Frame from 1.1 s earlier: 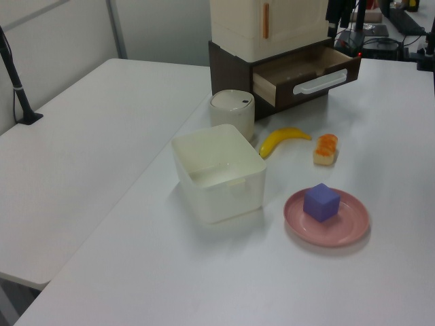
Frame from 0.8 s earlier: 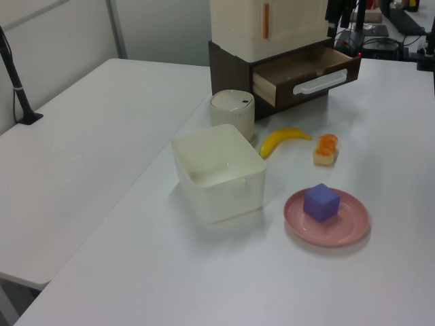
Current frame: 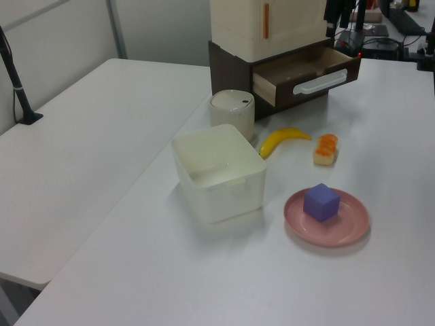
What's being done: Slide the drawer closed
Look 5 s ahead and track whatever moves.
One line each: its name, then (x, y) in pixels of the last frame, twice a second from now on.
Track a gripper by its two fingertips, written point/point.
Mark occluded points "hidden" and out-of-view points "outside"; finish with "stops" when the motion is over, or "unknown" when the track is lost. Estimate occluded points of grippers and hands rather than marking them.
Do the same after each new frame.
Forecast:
brown drawer with white handle: (304, 73) (304, 73) (304, 73) (304, 73) (304, 73) (304, 73) (304, 73) (302, 72) (292, 66) (281, 60) (281, 60)
gripper: (343, 28)/(330, 37) (343, 28)/(329, 37) (342, 30)/(329, 39) (341, 34)/(328, 43) (357, 60)/(355, 62) (346, 85)/(346, 85) (339, 109)/(339, 109) (326, 109)/(326, 109) (310, 91)/(310, 91) (299, 79)/(299, 79) (306, 78)/(306, 78)

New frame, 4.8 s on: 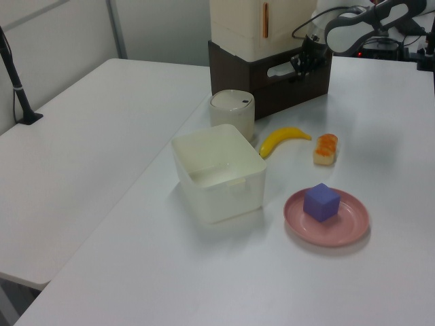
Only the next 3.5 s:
gripper: (300, 79)/(300, 79) (314, 77)/(314, 78) (323, 63)/(323, 63) (331, 40)/(331, 40) (331, 34)/(327, 37) (335, 24)/(322, 31) stops

